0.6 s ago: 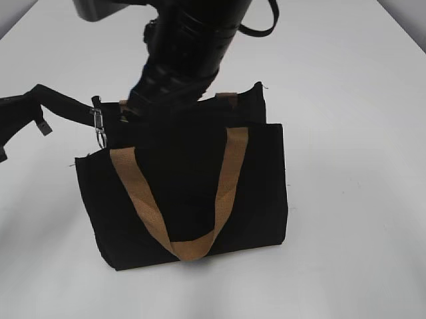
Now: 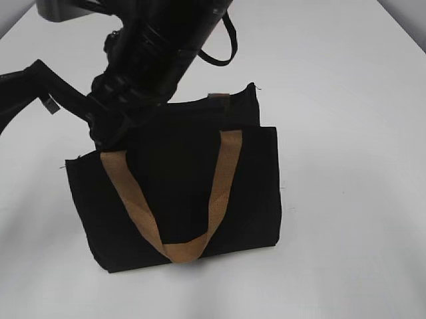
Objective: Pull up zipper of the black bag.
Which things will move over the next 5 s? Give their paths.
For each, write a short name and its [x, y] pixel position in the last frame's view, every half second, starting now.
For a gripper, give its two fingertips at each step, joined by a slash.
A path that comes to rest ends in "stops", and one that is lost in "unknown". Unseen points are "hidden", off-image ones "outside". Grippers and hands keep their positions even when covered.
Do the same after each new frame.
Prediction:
black bag with brown handles: [176, 181] [173, 182] [171, 182] [169, 182] [171, 182] [173, 183] [165, 181] [174, 174] [193, 169] [193, 174] [193, 174]
metal zipper pull: hidden hidden hidden hidden hidden [119, 113] [167, 104] [215, 88] [241, 87] [238, 107] [238, 107]
robot's left gripper: [35, 80]/[35, 80] [34, 75]/[35, 75] [36, 75]/[36, 75] [37, 76]/[37, 76] [39, 79]/[39, 79] [38, 99]/[38, 99] [26, 134]/[26, 134] [21, 137]/[21, 137] [45, 142]/[58, 141] [39, 205]/[59, 200] [48, 163]/[60, 159]
robot's right gripper: [100, 137]/[113, 126] [77, 144]/[90, 131] [79, 138]/[85, 132] [79, 135]/[92, 125] [101, 135]/[101, 135] [150, 131]/[150, 131] [189, 125]/[189, 125] [247, 81]/[247, 81] [275, 65]/[294, 58] [372, 154]/[411, 133] outside

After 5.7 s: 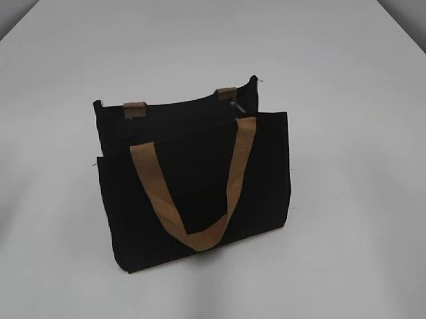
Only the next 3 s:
robot's left gripper: outside [5, 240]/[25, 250] outside stops

